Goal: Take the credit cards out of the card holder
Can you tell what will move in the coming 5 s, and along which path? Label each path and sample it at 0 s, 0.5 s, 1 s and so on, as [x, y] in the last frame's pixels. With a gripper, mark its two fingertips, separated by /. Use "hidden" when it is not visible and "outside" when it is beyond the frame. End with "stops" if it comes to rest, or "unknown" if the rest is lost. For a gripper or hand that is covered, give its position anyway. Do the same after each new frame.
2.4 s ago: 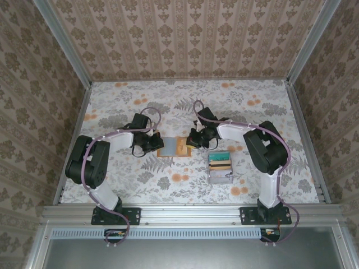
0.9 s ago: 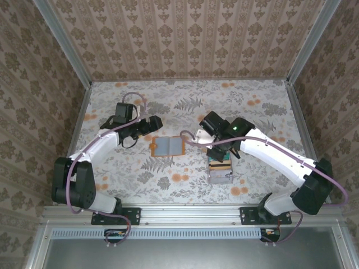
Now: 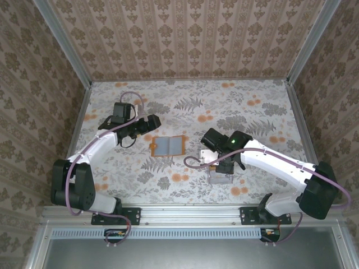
robot's left gripper: [144, 130]/[159, 123] [144, 130]/[159, 123] [144, 130]/[158, 123] [144, 131]/[158, 124] [143, 131]/[158, 124] [143, 131]/[158, 124] [143, 132]/[157, 125] [148, 144]/[154, 140] [151, 149]/[156, 146] [155, 149]/[160, 147] [156, 150]/[161, 147]
robot's right gripper: [222, 164]/[222, 164] [219, 163]/[219, 162] [222, 164]/[222, 163] [222, 162]/[222, 162] [224, 164]/[224, 164] [219, 158]/[219, 155] [199, 137]/[200, 137] [186, 138]/[186, 138] [183, 143]/[184, 143] stops

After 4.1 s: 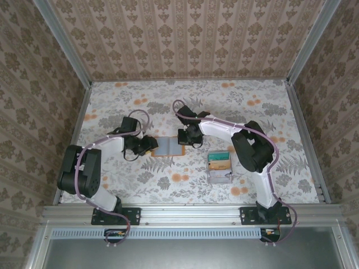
robot's left gripper: [152, 150]/[157, 147] [155, 149]/[161, 146] [155, 150]/[161, 147] [154, 149]/[160, 146] [154, 149]/[159, 147] [158, 149]/[165, 146] [165, 149]/[172, 147] [173, 145]/[180, 143] [158, 144]/[164, 141] [156, 148]/[162, 145] [158, 149]/[164, 147]

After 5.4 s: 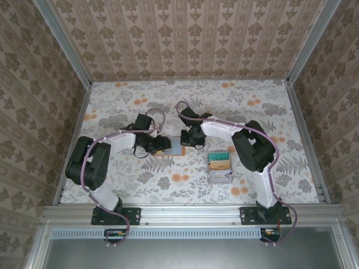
robot's left gripper: [164, 150]/[170, 148] [170, 147]/[177, 144] [155, 146]/[161, 143] [155, 150]/[162, 147] [161, 149]/[167, 147] [168, 147]/[174, 145] [169, 142]/[174, 139] [155, 145]/[158, 143] [154, 148]/[156, 147] stops
robot's right gripper: [186, 145]/[187, 145] [186, 145]/[187, 145] [186, 145]/[187, 145] [186, 145]/[186, 145] [186, 145]/[186, 145] [186, 145]/[186, 145] [186, 145]/[186, 145] [183, 141]/[184, 141] [168, 140]/[170, 140] [167, 146]/[169, 146] [165, 146]/[168, 147]

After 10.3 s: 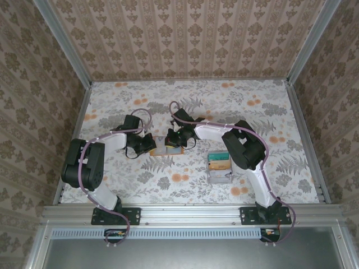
white credit card: [160, 145] [161, 145] [162, 145] [163, 145] [166, 145] [176, 142] [190, 140] [209, 143] hidden [219, 175] [219, 175]
robot's left gripper: [155, 148]/[155, 148] [155, 148]/[155, 148] [154, 148]/[154, 148] [154, 148]/[154, 148] [154, 148]/[154, 148] [154, 148]/[154, 148] [151, 142]/[155, 140] [141, 134]/[155, 126] [130, 128]/[146, 121] [123, 128]/[139, 119] [123, 129]/[139, 121]
robot's right gripper: [166, 146]/[166, 146] [168, 145]/[168, 146] [170, 145]/[171, 145] [168, 144]/[170, 145] [170, 144]/[171, 145] [179, 142]/[179, 142] [188, 134]/[188, 134] [209, 148]/[210, 147] [221, 166]/[221, 165] [223, 172]/[223, 171] [222, 172]/[222, 172]

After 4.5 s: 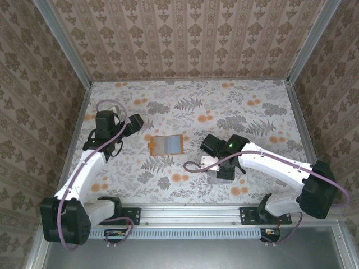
robot's left gripper: [123, 128]/[139, 119] [123, 129]/[139, 121] [125, 131]/[141, 123] [132, 137]/[148, 131] [139, 143]/[153, 138] [149, 149]/[154, 147] [151, 151]/[155, 149] [153, 149]/[157, 147] [159, 149]/[163, 147] [166, 145]/[171, 143] [171, 142]/[174, 141]
robot's right gripper: [223, 172]/[223, 171] [222, 172]/[222, 172] [218, 168]/[218, 164] [200, 137]/[200, 137] [183, 140]/[183, 140] [180, 144]/[180, 144] [182, 145]/[182, 145] [181, 145]/[182, 145] [181, 145]/[182, 145] [181, 144]/[182, 144] [182, 138]/[183, 138]

